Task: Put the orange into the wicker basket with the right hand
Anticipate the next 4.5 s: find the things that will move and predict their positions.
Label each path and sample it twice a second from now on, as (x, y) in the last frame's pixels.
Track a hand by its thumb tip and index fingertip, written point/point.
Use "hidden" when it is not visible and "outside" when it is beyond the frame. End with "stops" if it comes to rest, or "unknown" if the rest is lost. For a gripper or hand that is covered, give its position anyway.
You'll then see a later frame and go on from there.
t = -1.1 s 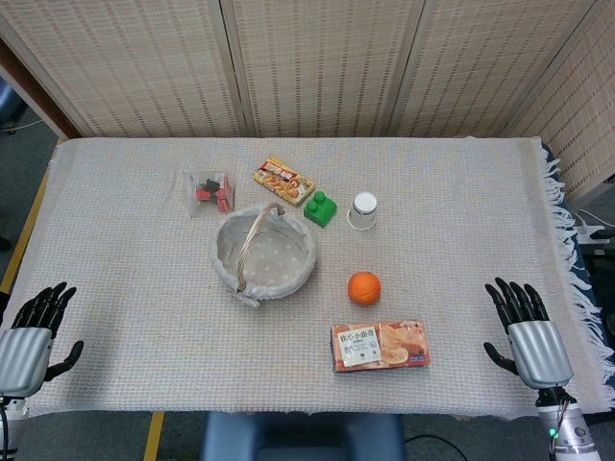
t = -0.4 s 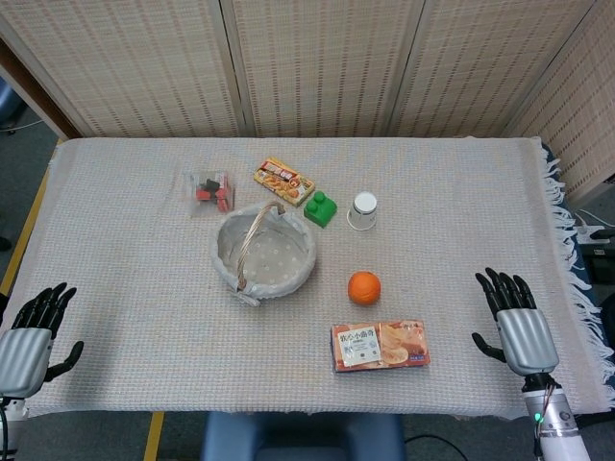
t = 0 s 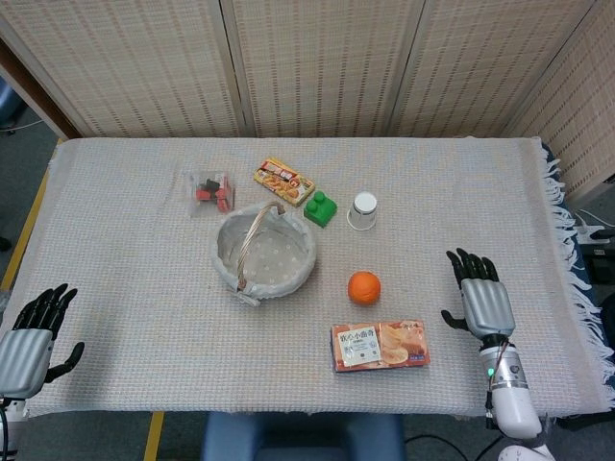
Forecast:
orange: (364, 288) (364, 288) (364, 288) (362, 285) (355, 262) (323, 239) (291, 249) (270, 262) (262, 248) (265, 249)
right hand: (444, 312)/(449, 253) (376, 306)/(382, 249) (360, 307)/(365, 254) (351, 303)/(356, 256) (342, 277)/(348, 233) (310, 255)/(315, 214) (283, 257)/(286, 209) (276, 263)/(277, 202) (340, 286)/(338, 222) (467, 338)/(465, 275)

